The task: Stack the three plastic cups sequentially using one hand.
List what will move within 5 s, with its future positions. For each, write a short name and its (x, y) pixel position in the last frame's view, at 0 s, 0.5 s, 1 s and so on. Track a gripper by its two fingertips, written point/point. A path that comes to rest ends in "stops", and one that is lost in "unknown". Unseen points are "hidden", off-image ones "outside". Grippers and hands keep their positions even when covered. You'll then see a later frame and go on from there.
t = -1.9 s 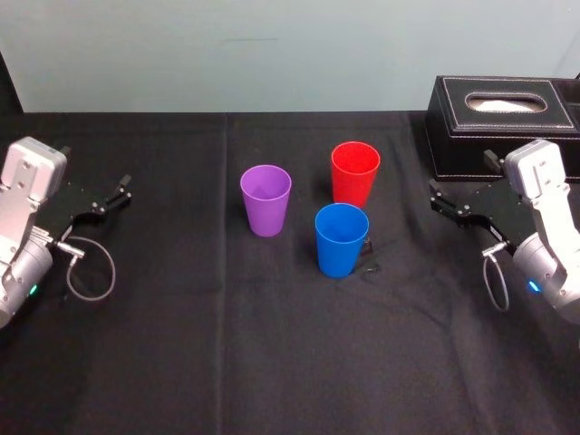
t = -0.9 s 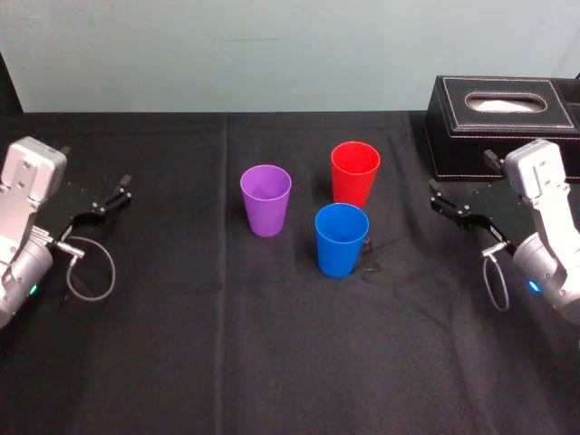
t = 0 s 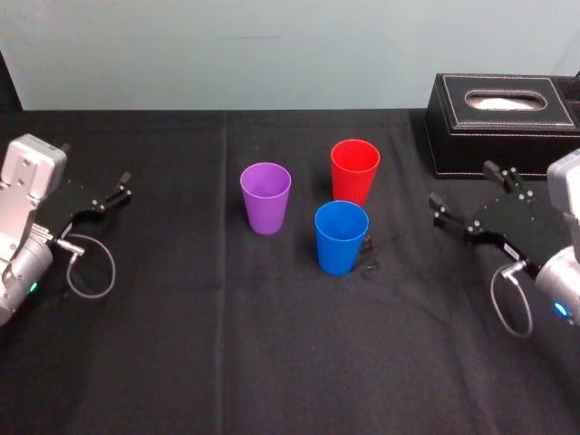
blue plastic cup: (341, 239) (341, 239) (341, 239) (341, 239) (341, 239) (341, 239) (341, 239) (341, 239) (342, 231) (350, 193) (358, 154)
robot's right gripper: (431, 196)/(481, 168) (385, 252)/(426, 214) (350, 254)/(389, 218) (327, 246)/(365, 211) (313, 237)/(352, 204) (308, 233)/(347, 201) (308, 234)/(348, 202) (309, 232)/(345, 203) (313, 224)/(343, 199) (321, 179)/(352, 154) (333, 127)/(366, 108)

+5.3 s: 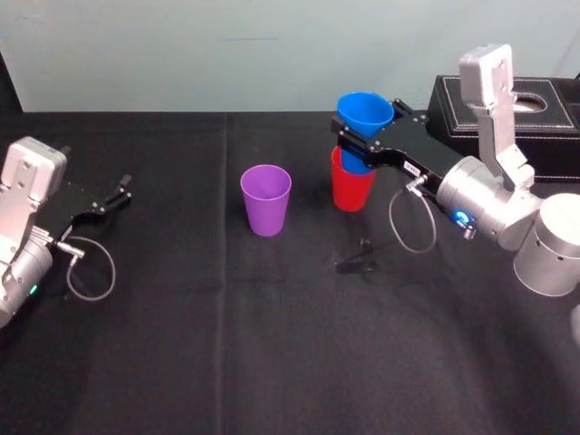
blue plastic cup: (363, 131) (362, 130) (361, 129) (359, 129) (358, 137) (356, 145) (356, 153) (357, 158) (357, 161) (356, 168) (355, 170)
robot's right gripper: (334, 113)/(368, 96) (330, 107)/(364, 92) (334, 111)/(367, 97) (332, 110)/(365, 95) (333, 117)/(365, 102) (330, 129)/(362, 113) (331, 136)/(363, 120) (332, 143)/(363, 127) (331, 144)/(365, 126) (328, 146)/(370, 124) (333, 125)/(378, 102)

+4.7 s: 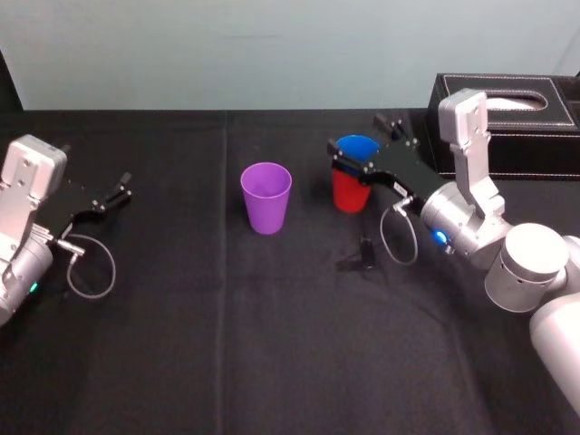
robot's right gripper: (331, 137)/(375, 115) (331, 125)/(377, 100) (314, 159)/(358, 128) (290, 209)/(331, 176) (275, 220)/(316, 187) (261, 212)/(302, 180) (248, 205)/(290, 175) (244, 199)/(285, 170) (240, 196)/(282, 168) stops

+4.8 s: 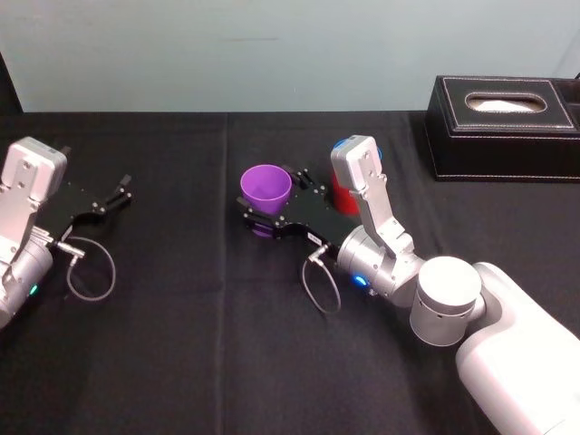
purple plastic cup: (266, 199) (266, 198) (268, 184) (279, 154) (309, 131) (343, 123) (359, 123) (363, 127) (360, 128) (362, 127) (364, 130)
robot's right gripper: (238, 196)/(280, 167) (243, 192)/(275, 170) (248, 175)/(279, 154) (254, 145)/(287, 122) (287, 117)/(321, 96) (323, 109)/(357, 91) (339, 109)/(373, 92) (342, 111)/(376, 95) (339, 112)/(372, 97) (341, 111)/(375, 96) (344, 114)/(377, 99)

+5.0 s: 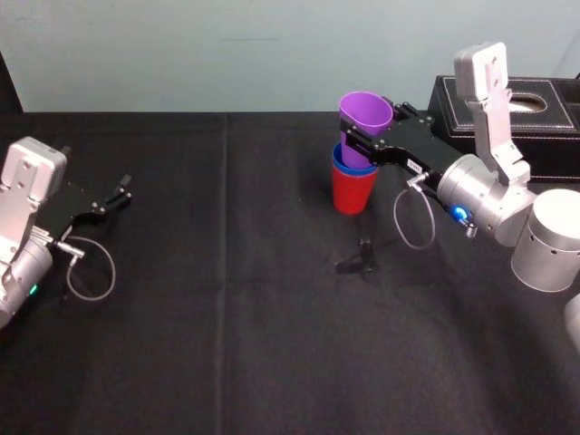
purple plastic cup: (364, 130) (360, 140) (356, 145) (357, 150) (357, 154) (357, 155) (358, 158) (359, 166) stops
robot's right gripper: (344, 114)/(377, 99) (340, 124)/(373, 110) (337, 130)/(369, 114) (338, 137)/(369, 122) (338, 145)/(370, 128) (338, 144)/(370, 127) (335, 146)/(374, 125) (333, 147)/(377, 125) (343, 160)/(389, 135) (362, 183)/(410, 161) (371, 196)/(422, 175)

